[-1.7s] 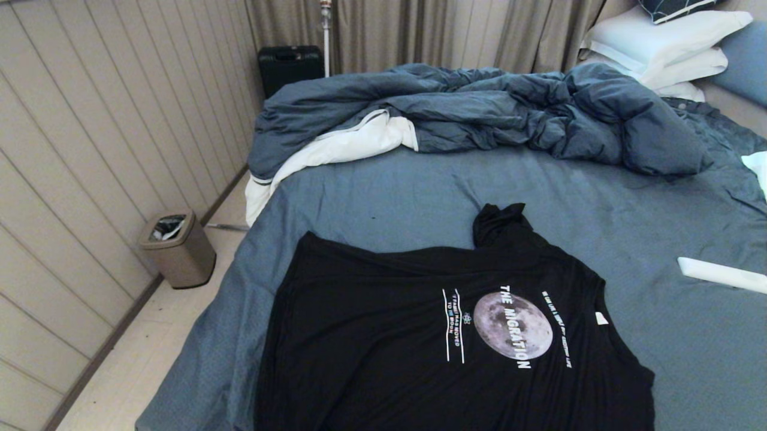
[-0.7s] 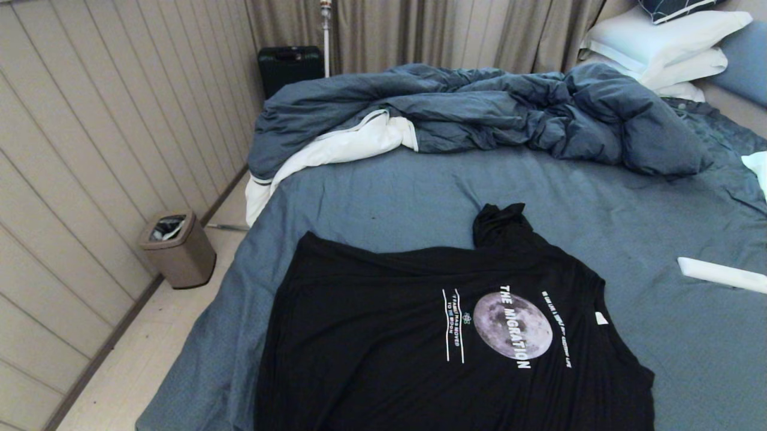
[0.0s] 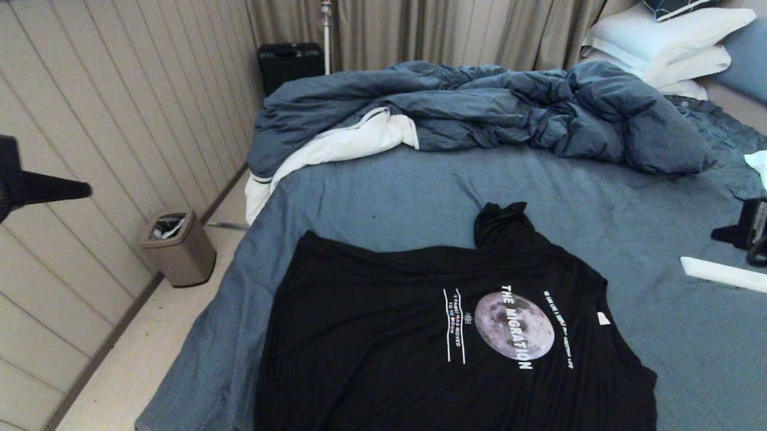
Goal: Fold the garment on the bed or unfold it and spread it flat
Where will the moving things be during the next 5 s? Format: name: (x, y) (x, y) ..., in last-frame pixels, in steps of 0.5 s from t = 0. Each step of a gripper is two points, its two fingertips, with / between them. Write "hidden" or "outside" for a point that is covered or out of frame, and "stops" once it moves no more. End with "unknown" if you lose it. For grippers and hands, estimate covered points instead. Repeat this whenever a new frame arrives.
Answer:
robot's left gripper: (92, 208)/(94, 207) (199, 317)/(200, 317) (220, 367)/(221, 367) (228, 377)/(229, 377) (228, 386)/(244, 383) (228, 377)/(265, 369) (229, 379)/(273, 370) (228, 378)/(275, 368) stops
robot's right gripper: (713, 242)/(715, 243) (684, 344)/(685, 345) (672, 412)/(674, 413) outside outside outside outside outside outside outside outside

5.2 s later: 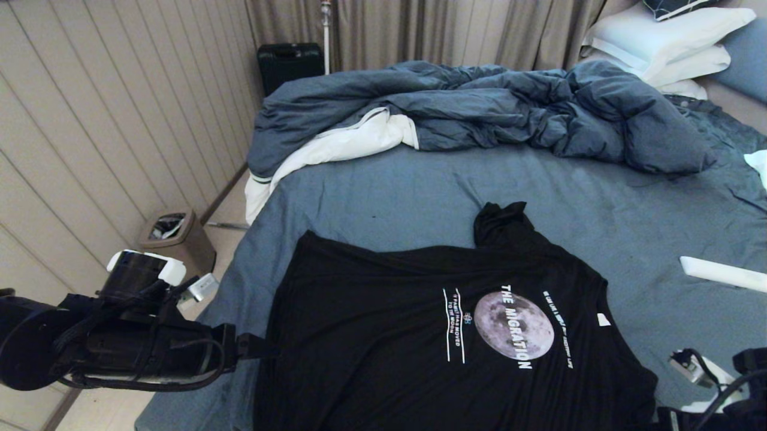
robot's left gripper: (229, 380)/(279, 363) (228, 396)/(280, 376) outside/(286, 423) outside/(295, 422) outside outside outside outside outside (283, 415)/(284, 415) (283, 411)/(284, 411)

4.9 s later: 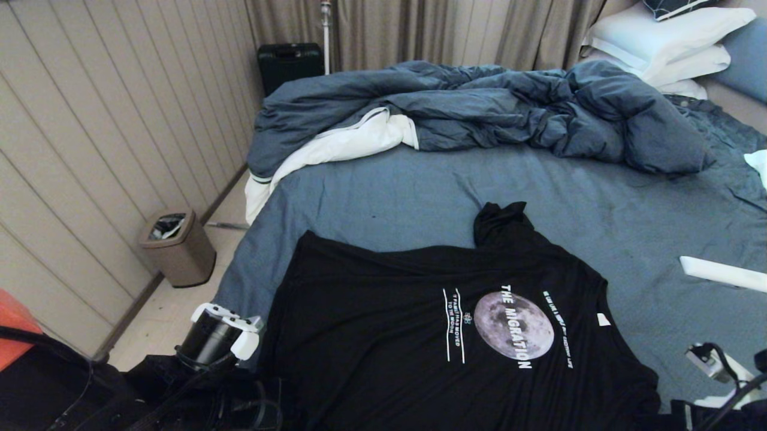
black T-shirt with moon print: (451, 339) (451, 339) (451, 339) (451, 339) (451, 339) (456, 333) (460, 330) (461, 329) (462, 328) (464, 326) (470, 318)
robot's left gripper: (283, 412)/(284, 412) (284, 410)/(285, 410) (283, 402)/(284, 402) (283, 401)/(284, 401) (283, 401)/(285, 401) (283, 401)/(284, 401) (283, 399)/(285, 399) (272, 399)/(273, 398) (254, 387)/(255, 387) (247, 360)/(248, 359) (255, 326)/(256, 325)
robot's right gripper: (635, 429)/(636, 430) (635, 429)/(637, 430) (636, 429)/(637, 430) (636, 430)/(638, 430) (637, 430)/outside (637, 430)/(638, 430) (637, 430)/(639, 430) (641, 415)/(643, 415) (645, 400)/(647, 400) (646, 389)/(648, 389) (653, 358)/(654, 358)

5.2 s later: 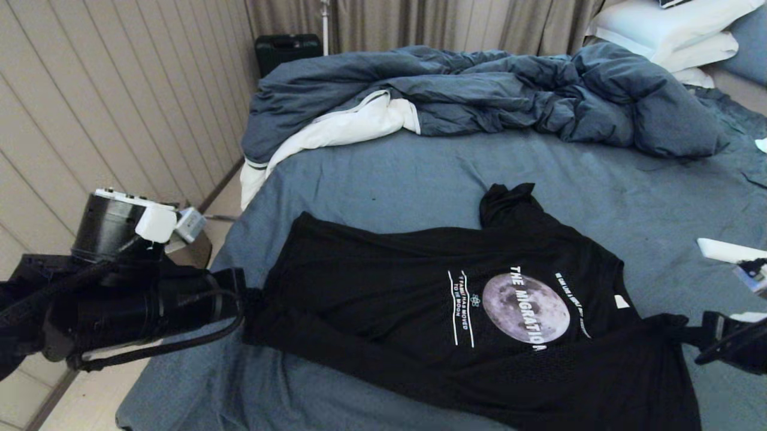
black T-shirt with moon print: (473, 312) (479, 302) (482, 296) stops
robot's left gripper: (250, 305)/(252, 305) (253, 278)/(254, 278) (266, 268)/(267, 268) (262, 260)/(263, 260) (262, 270)/(263, 270) (248, 271)/(277, 260) (228, 262)/(271, 244) (219, 283)/(268, 263) (221, 293)/(249, 283) (234, 290)/(235, 290) (235, 291)/(236, 290)
robot's right gripper: (658, 336)/(660, 337) (650, 305)/(652, 306) (619, 283)/(620, 283) (600, 270)/(601, 271) (589, 269)/(592, 270) (580, 263)/(606, 273) (601, 251)/(639, 266) (612, 270)/(657, 289) (652, 329)/(708, 347) (673, 405)/(735, 422) outside

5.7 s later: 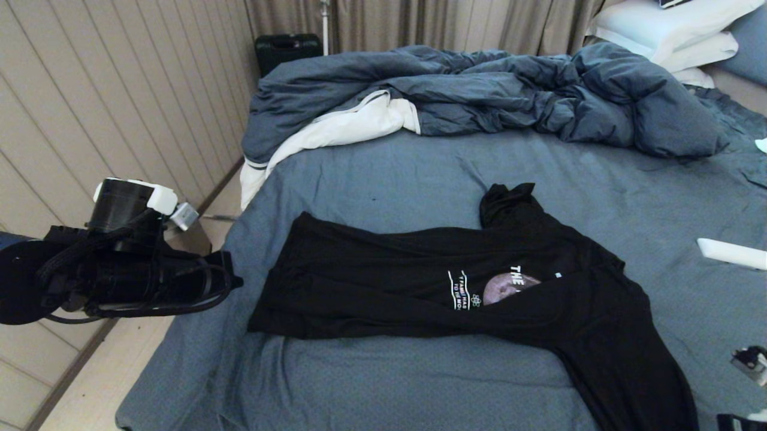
black T-shirt with moon print: (484, 291) (485, 291) (483, 289) (471, 283) (458, 277) stops
robot's left gripper: (237, 293)/(238, 293) (240, 292)/(241, 292) (245, 279)/(246, 279) (248, 273)/(249, 273) (252, 271)/(253, 270) (256, 270)/(257, 270) (256, 270)/(258, 270) (252, 268)/(253, 267) (268, 278)/(269, 277) (277, 291)/(278, 290) (269, 297)/(300, 290)
robot's right gripper: outside (695, 411)/(697, 412) (670, 324)/(672, 325) (629, 269)/(631, 270) (604, 242)/(605, 243) (589, 237)/(590, 238) (576, 232)/(601, 246) (607, 238)/(633, 252) (660, 279)/(662, 280) (651, 296)/(652, 297) (645, 299)/(646, 300)

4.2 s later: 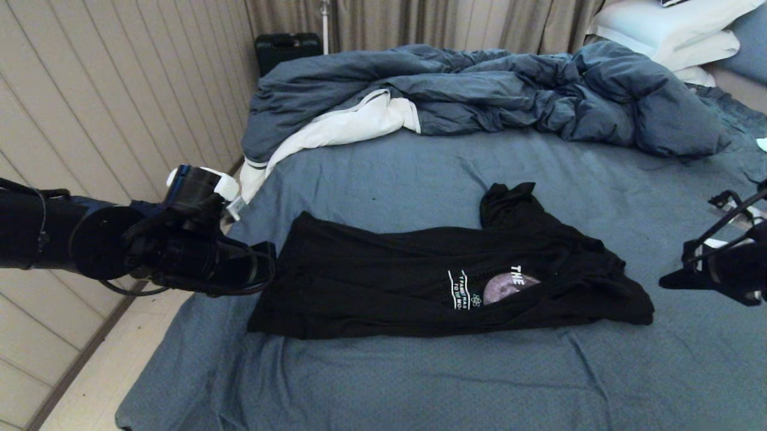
robot's left gripper: (273, 286)/(274, 286) (276, 290)/(288, 287) (266, 309)/(305, 301) (273, 317)/(320, 307) (279, 323)/(317, 316) (301, 307)/(302, 307) (305, 304)/(306, 304) (307, 303)/(308, 303) (310, 301)/(311, 301) (312, 298)/(313, 298) (308, 287)/(309, 287)
robot's right gripper: (659, 289)/(660, 289) (647, 298)/(648, 298) (643, 301)/(645, 302) (639, 305)/(640, 306) (638, 306)/(639, 307) (636, 300)/(637, 301) (630, 292)/(652, 304) (615, 294)/(654, 315) (602, 292)/(644, 315) (607, 301)/(610, 303) (617, 297)/(619, 298)

